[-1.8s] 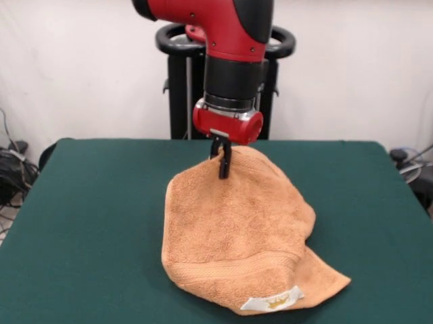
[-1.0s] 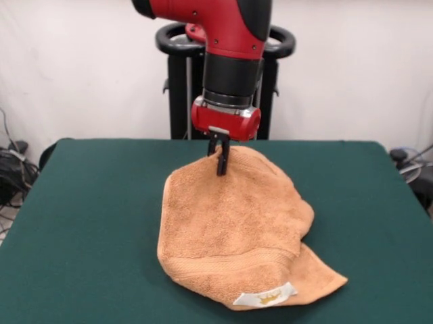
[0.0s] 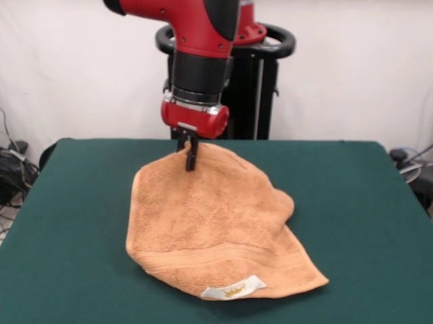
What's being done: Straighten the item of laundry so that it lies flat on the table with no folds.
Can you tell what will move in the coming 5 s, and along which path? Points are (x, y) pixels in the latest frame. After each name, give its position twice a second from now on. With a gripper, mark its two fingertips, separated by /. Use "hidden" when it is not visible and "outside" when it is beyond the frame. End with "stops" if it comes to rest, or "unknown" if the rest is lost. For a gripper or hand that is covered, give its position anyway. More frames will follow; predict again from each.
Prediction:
orange towel: (214, 225) (205, 222) (199, 221) (191, 219) (185, 217) (190, 219) (199, 221) (203, 219) (202, 218) (205, 214) (212, 208)
gripper: (189, 167)/(189, 167) (178, 166)/(178, 166) (172, 166)/(172, 166) (163, 163)/(163, 163) (156, 160)/(156, 160) (164, 173)/(164, 173) (184, 181)/(184, 181) (193, 181)/(193, 181) (190, 178)/(190, 178) (191, 174)/(191, 174) (203, 166)/(203, 166)

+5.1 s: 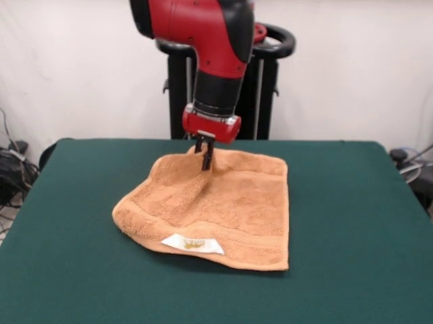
gripper: (203, 166)/(203, 166) (196, 164)/(196, 164) (191, 161)/(191, 161) (194, 160)/(194, 160) (198, 161)/(180, 156) (199, 161)/(180, 156) (207, 137)/(188, 132) (200, 103)/(180, 97) (216, 120)/(194, 117) (229, 143)/(206, 140) (236, 165)/(214, 162)

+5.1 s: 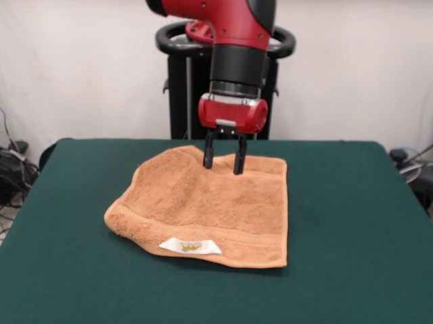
gripper: (236, 171)/(215, 166) (230, 187)/(210, 181) (214, 213)/(197, 204) (183, 229)/(169, 217) (156, 222)/(143, 209) (130, 204)/(118, 190) (115, 202)/(103, 188) (120, 204)/(108, 190) (155, 209)/(140, 195) (181, 214)/(164, 202) (197, 214)/(181, 203)

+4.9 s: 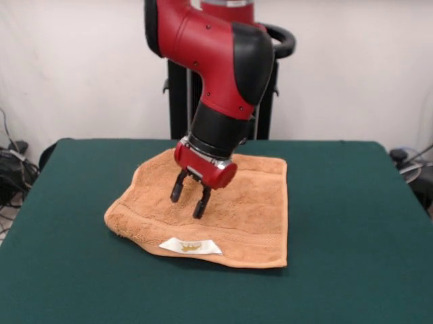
gripper: (196, 214)/(180, 203) (216, 217)/(201, 207) (235, 215)/(218, 204) (252, 222)/(234, 212) (244, 226)/(226, 217) (253, 224)/(235, 214) (246, 219)/(228, 208) (228, 217)/(212, 206) (210, 221)/(195, 210) (217, 221)/(202, 210) (218, 220)/(204, 209)

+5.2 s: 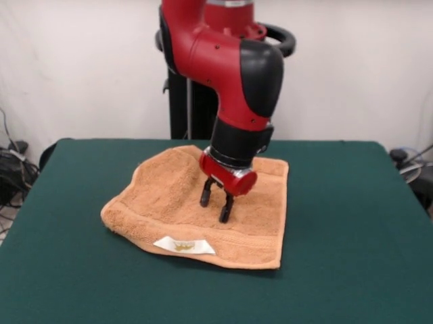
orange towel: (204, 207) (213, 205) (221, 205) (221, 205) (220, 206) (222, 206) (225, 206) (225, 207) (227, 208) (234, 214) (241, 224)
gripper: (223, 218)/(209, 207) (232, 212)/(232, 212) (239, 212)/(239, 212) (239, 212)/(239, 212) (239, 212)/(239, 212) (238, 212)/(238, 212) (245, 211)/(245, 211) (244, 213)/(244, 213) (245, 213)/(245, 213) (257, 212)/(257, 212) (263, 210)/(263, 210)

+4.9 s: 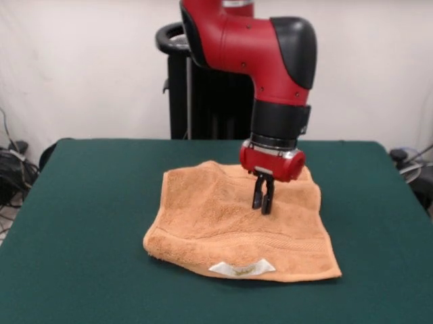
gripper: (263, 210)/(263, 210) (262, 211)/(262, 211) (263, 208)/(263, 208) (277, 209)/(264, 205) (282, 208)/(263, 201) (285, 197)/(266, 190) (260, 176)/(242, 170) (265, 131)/(247, 122) (234, 123)/(216, 115) (220, 129)/(199, 125) (276, 124)/(255, 125)

